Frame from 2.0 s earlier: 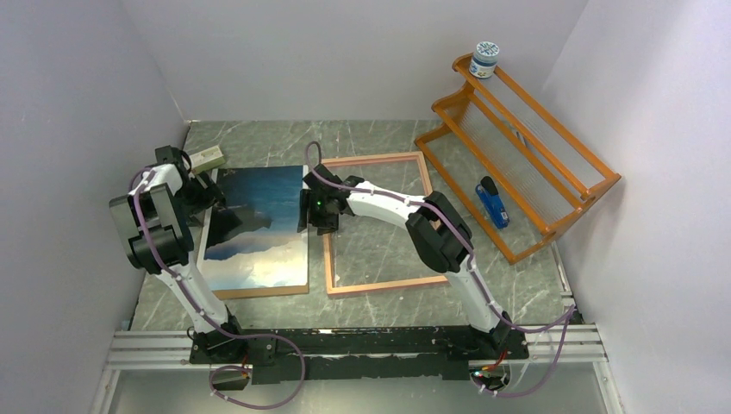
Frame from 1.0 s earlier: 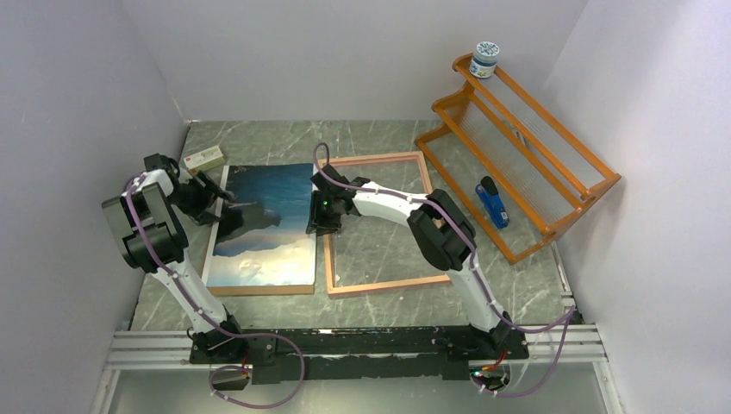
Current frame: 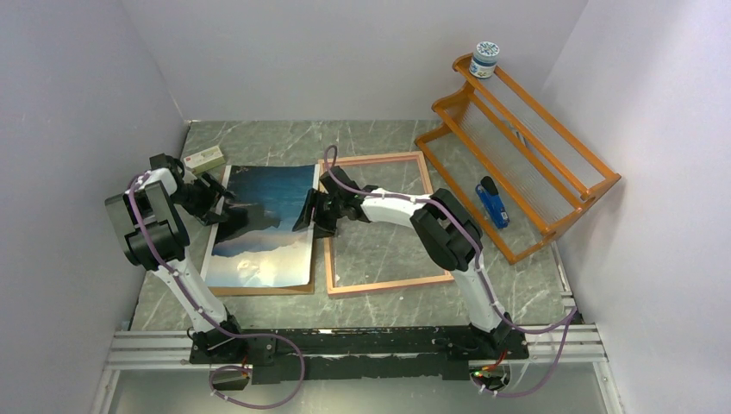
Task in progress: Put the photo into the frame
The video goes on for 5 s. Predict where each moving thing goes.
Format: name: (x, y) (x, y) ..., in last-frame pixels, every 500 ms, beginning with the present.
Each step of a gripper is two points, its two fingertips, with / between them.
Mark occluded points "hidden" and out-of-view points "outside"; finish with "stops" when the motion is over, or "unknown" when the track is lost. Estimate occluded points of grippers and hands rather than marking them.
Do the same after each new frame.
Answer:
landscape photo print: (262, 225) (262, 220) (276, 199) (296, 157) (294, 171) (293, 185) (302, 166) (313, 140) (304, 143) (293, 150) (264, 137)
robot's left gripper: (228, 220)/(240, 201) (225, 221)/(239, 200) (210, 176)/(226, 154) (222, 111)/(227, 86) (227, 104)/(225, 75) (211, 142)/(223, 114) (234, 186)/(237, 153) (256, 200)/(247, 166) (253, 176)/(241, 152) (246, 159)/(246, 159) (234, 120)/(234, 120)
robot's right gripper: (294, 230)/(308, 236) (297, 225)/(297, 225) (306, 202)/(306, 202) (332, 166)/(332, 166) (341, 159)/(341, 159) (345, 147)/(345, 147) (351, 122)/(351, 122) (353, 124)/(353, 124) (349, 132)/(349, 132) (351, 141)/(352, 139) (340, 167)/(366, 138)

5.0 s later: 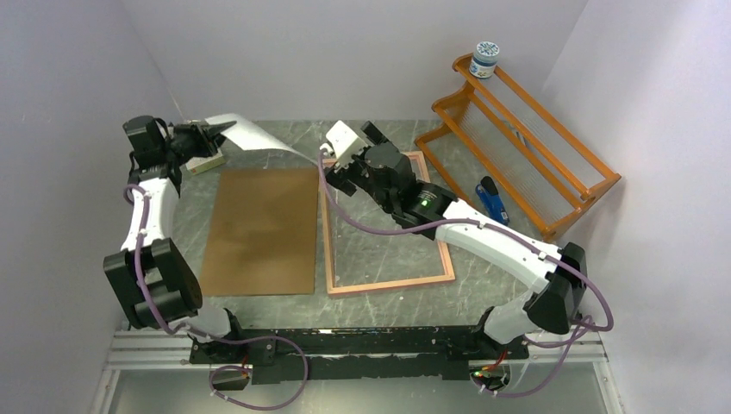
landscape photo print: (265, 138) (255, 117) (247, 100) (237, 83) (234, 88) (238, 91) (252, 97) (267, 118) (295, 146) (338, 169) (347, 201)
robot's left gripper: (235, 123)/(235, 123) (224, 88)/(224, 88) (221, 79)/(221, 79) (219, 68)/(219, 68) (217, 77)/(217, 77) (216, 77)/(216, 77) (223, 85)/(223, 85) (226, 94)/(224, 91) (229, 163)/(222, 127) (162, 202)/(180, 168) (212, 192)/(232, 167)
robot's right gripper: (340, 166)/(366, 137) (342, 175)/(373, 156) (341, 134)/(355, 159) (312, 129)/(312, 165) (300, 122)/(296, 158) (299, 123)/(296, 154) (312, 125)/(309, 142) (317, 129)/(317, 130) (329, 130)/(329, 131) (338, 146)/(338, 146) (374, 181)/(375, 181)

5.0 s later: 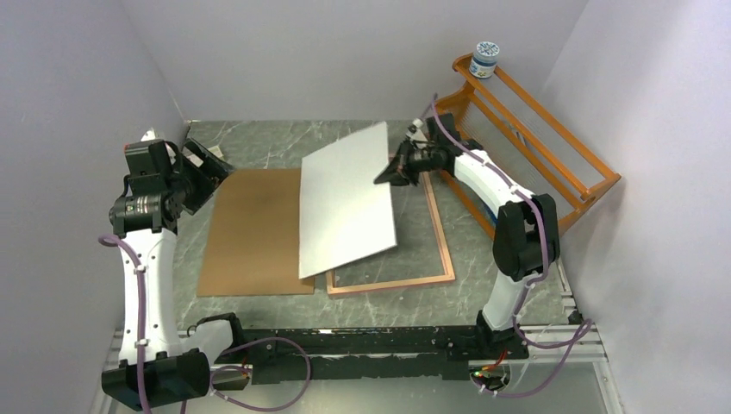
landscape photo print: (347, 201) (370, 210) (376, 213) (379, 216) (383, 219) stops
robot's left gripper: (212, 192)/(233, 167) (237, 191)/(254, 169) (240, 189)/(256, 167) (241, 188)/(257, 167) (239, 191)/(256, 169) (225, 190)/(248, 170) (208, 203)/(230, 185) (202, 220)/(223, 203) (206, 226)/(226, 209) stops
robot's right gripper: (376, 182)/(376, 182) (413, 203)/(413, 203) (419, 199)/(419, 199) (408, 201)/(411, 202) (411, 191)/(436, 195) (404, 173)/(430, 179) (333, 190)/(356, 199) (298, 213)/(321, 220) (298, 219)/(320, 223) stops

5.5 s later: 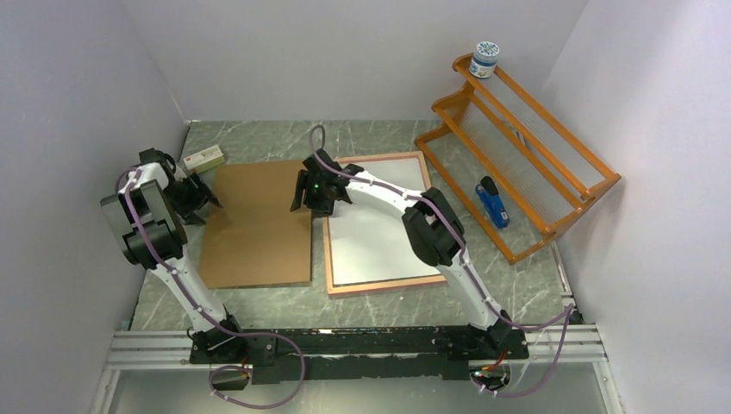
brown backing board: (258, 223) (266, 220) (277, 217) (288, 214) (286, 210) (282, 206) (285, 204) (286, 194) (297, 157) (304, 134) (300, 139)
robot's left gripper: (208, 221)/(223, 207) (218, 216)/(231, 201) (235, 215)/(247, 200) (238, 216)/(249, 200) (238, 216)/(250, 200) (234, 215)/(247, 199) (241, 216)/(253, 200) (236, 217)/(251, 199) (225, 198)/(245, 177) (248, 184)/(259, 164) (253, 155)/(255, 144)
robot's right gripper: (291, 210)/(310, 215) (299, 191)/(314, 197) (324, 198)/(339, 205) (326, 200)/(344, 208) (324, 197)/(339, 204) (306, 193)/(316, 199) (305, 197)/(306, 198) (306, 192)/(307, 192) (326, 154)/(326, 155) (336, 130)/(336, 130) (337, 138)/(338, 139)

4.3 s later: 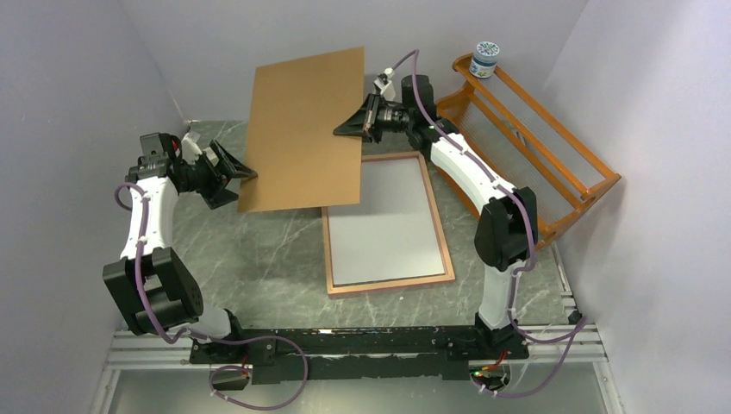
brown backing board: (305, 132) (301, 137) (292, 143) (272, 147) (250, 158) (256, 158) (278, 160) (291, 164) (294, 169) (295, 176) (297, 176)
robot's left gripper: (241, 195)/(256, 173) (254, 168)/(258, 152) (253, 144)/(253, 144) (238, 137)/(238, 137) (215, 142)/(215, 142) (245, 148)/(245, 148) (281, 148)/(281, 148) (291, 154)/(291, 154) (298, 158)/(300, 159) (304, 165)/(314, 169) (305, 160)/(333, 171)
robot's right gripper: (334, 133)/(334, 133) (336, 134)/(336, 134) (342, 141)/(342, 142) (356, 139)/(373, 151) (343, 145)/(369, 152) (323, 137)/(346, 149) (302, 116)/(324, 133) (305, 120)/(325, 139) (310, 118)/(330, 138) (320, 134)/(329, 142) (333, 148)/(334, 148)

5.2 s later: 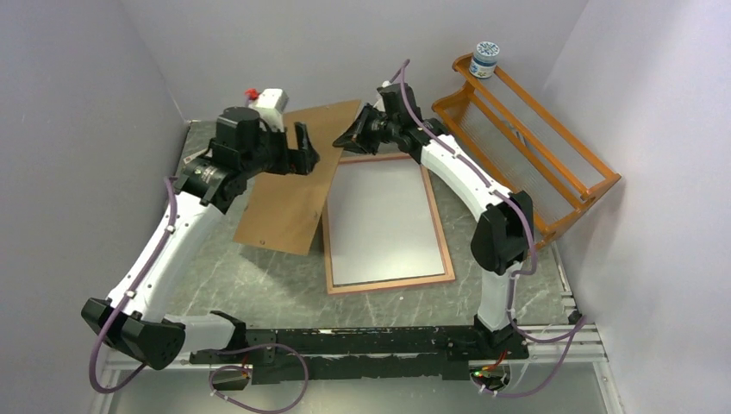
brown backing board: (299, 175) (308, 159) (322, 142) (322, 130) (319, 117) (317, 107) (323, 113) (352, 147) (375, 197) (383, 207) (380, 207)
robot's left gripper: (286, 153)/(318, 156) (239, 166)/(265, 152) (250, 151)/(270, 139) (273, 130)/(273, 130) (272, 110)/(272, 110) (268, 99)/(268, 99) (270, 114)/(269, 110) (272, 166)/(279, 146) (302, 209)/(313, 193) (310, 217)/(322, 204) (314, 218)/(323, 209)
robot's right gripper: (335, 143)/(336, 144) (359, 123)/(359, 123) (380, 116)/(380, 116) (389, 111)/(389, 112) (385, 112)/(382, 123) (376, 121)/(373, 127) (371, 125)/(371, 125) (397, 149)/(397, 149) (408, 189)/(408, 189) stops

